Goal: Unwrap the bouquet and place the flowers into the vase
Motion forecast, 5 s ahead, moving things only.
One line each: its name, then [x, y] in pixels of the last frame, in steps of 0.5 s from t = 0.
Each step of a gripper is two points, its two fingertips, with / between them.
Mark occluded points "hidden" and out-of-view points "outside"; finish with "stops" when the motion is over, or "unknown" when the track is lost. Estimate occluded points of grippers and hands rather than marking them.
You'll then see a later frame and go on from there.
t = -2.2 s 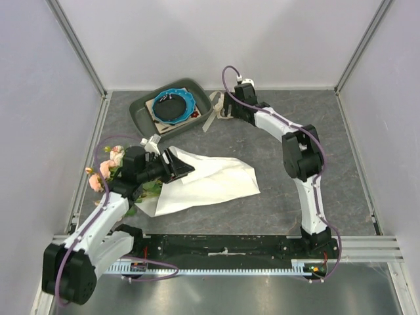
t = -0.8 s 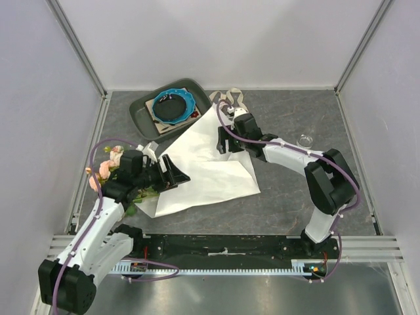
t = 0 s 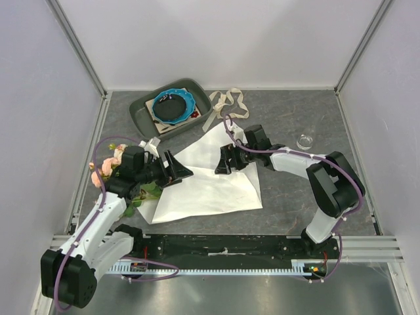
white wrapping paper: [206, 180] [206, 183] [206, 186] [207, 191] [210, 205] [210, 207] [211, 201] [212, 197] stops
robot's left gripper: [182, 179]/[192, 173] [183, 176]/[192, 170] [179, 159]/[187, 152] [193, 171]/[200, 166] [205, 194]/[212, 191] [206, 190]/[213, 188] [201, 184]/[208, 181] [195, 178]/[203, 174] [193, 196]/[201, 191] [195, 197]/[202, 192] [185, 188]/[194, 183]
robot's right gripper: [216, 173]/[227, 167] [216, 180]/[217, 180] [224, 205]/[228, 200] [227, 217]/[233, 210] [243, 167]/[261, 168] [244, 159]/[247, 159] [243, 139]/[248, 140] [221, 156]/[238, 149] [224, 178]/[233, 175] [244, 166]/[263, 162] [195, 195]/[205, 186]

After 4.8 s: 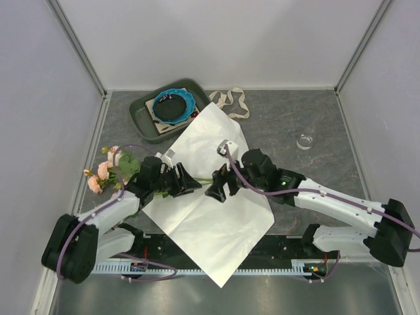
white wrapping paper: [212, 197] [212, 196] [212, 196] [215, 194] [219, 192] [222, 190] stops
peach rose stem: [140, 177] [140, 177] [140, 177] [140, 177] [140, 177] [140, 177] [140, 177] [139, 173] [137, 161] [159, 143] [192, 133]
robot's left gripper: [194, 190]/[201, 185] [183, 193]/[192, 187] [183, 194]/[193, 188] [183, 191]/[193, 185] [179, 188]/[189, 181] [173, 179]/[177, 172] [170, 178]/[173, 171] [172, 175]/[173, 172] [171, 168]/[171, 168] [173, 154]/[173, 154] [208, 177]/[208, 177]
robot's right gripper: [206, 192]/[218, 179] [218, 178]/[232, 173] [266, 165]/[286, 164] [211, 171]/[227, 163] [258, 167]/[275, 166] [222, 167]/[237, 159] [230, 177]/[244, 168] [232, 178]/[246, 170] [233, 179]/[246, 171] [227, 174]/[242, 165] [214, 159]/[223, 152]

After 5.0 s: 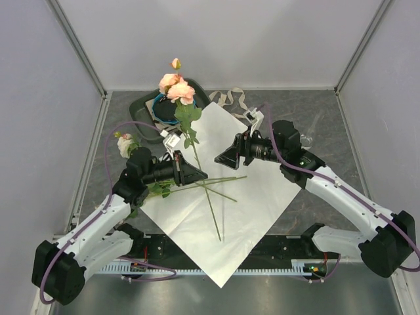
peach rose stem: [191, 133] [201, 136] [252, 93] [303, 49] [331, 26] [342, 20] [352, 15] [355, 12] [354, 15] [353, 21] [351, 28]
robot's left gripper: [207, 174]/[207, 174] [213, 182]/[213, 182] [214, 185]/[214, 185] [203, 174]/[208, 183] stops
robot's right gripper: [216, 159]/[226, 151] [206, 160]/[209, 156] [204, 164]/[204, 164] [256, 84]/[256, 84] [343, 18]/[343, 18] [363, 18]/[363, 18] [359, 28]/[359, 28] [354, 33]/[354, 33] [362, 24]/[362, 24] [360, 31]/[360, 31] [349, 45]/[349, 45]

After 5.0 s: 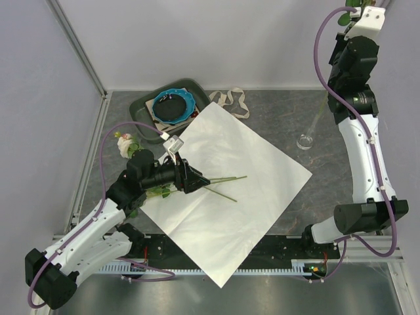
peach rose stem: [351, 26] [348, 40] [345, 55] [342, 59] [341, 62] [341, 62] [340, 62] stops
robot's left gripper: [203, 174]/[210, 181] [202, 174]/[211, 182] [202, 174]/[211, 182] [202, 174]/[211, 182] [202, 174]/[211, 182] [202, 174]/[211, 182] [202, 174]/[210, 182] [202, 174]/[211, 182] [184, 165]/[197, 163] [169, 170]/[176, 162] [168, 169]/[172, 163]
robot's right gripper: [350, 42]/[350, 42] [339, 65]/[339, 65] [338, 74]/[338, 74] [334, 77]/[334, 77] [333, 77]/[333, 77] [331, 83]/[333, 83] [325, 85]/[337, 87] [323, 88]/[348, 95] [254, 136]/[278, 134] [226, 179]/[246, 168] [236, 177]/[256, 167]

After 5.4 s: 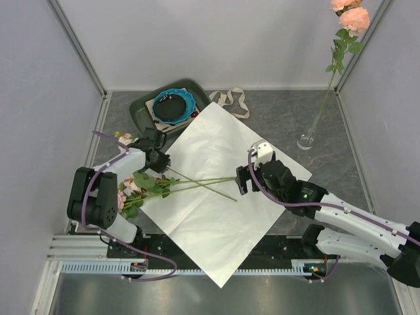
cream white rose stem: [163, 165] [163, 163] [185, 154] [206, 144] [217, 138] [265, 109] [367, 60] [405, 68] [408, 54] [403, 53] [400, 53]
robot's left gripper: [167, 168]/[168, 166] [166, 164]/[166, 164] [187, 138]/[187, 138] [216, 163]/[216, 163] [217, 162]/[217, 162] [212, 157]/[216, 161] [205, 159]/[210, 165] [203, 157]/[208, 165] stops
robot's right gripper: [236, 178]/[256, 168] [234, 177]/[254, 167] [223, 148]/[237, 142] [210, 141]/[216, 138] [210, 152]/[214, 150] [241, 123]/[241, 123] [379, 58]/[379, 58] outside outside [415, 43]/[415, 43] [413, 43]/[413, 43]

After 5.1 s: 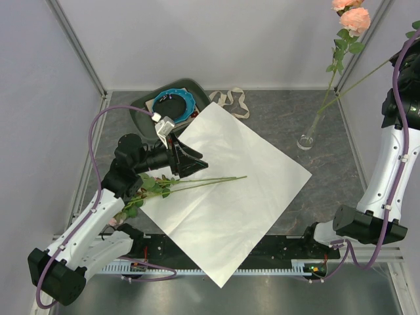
cream white rose stem: [400, 53] [384, 58] [369, 61] [363, 64] [358, 66] [356, 66] [358, 69] [361, 70] stops
robot's left gripper: [203, 155]/[208, 164] [203, 155]/[208, 164] [202, 157]/[207, 165] [202, 157]/[207, 165] [202, 157]/[207, 165] [202, 157]/[207, 165] [202, 157]/[207, 165] [202, 157]/[207, 165] [203, 158]/[208, 165] [186, 169]/[195, 162] [180, 189]/[185, 181]
robot's right gripper: [413, 43]/[413, 43] [387, 52]/[387, 52] [361, 66]/[361, 66] [351, 73]/[351, 73] [346, 76]/[346, 76] [344, 76]/[346, 77] [340, 79]/[348, 82] [336, 81]/[357, 90] [307, 112]/[329, 124] [234, 169]/[256, 163] [240, 164]/[263, 158]

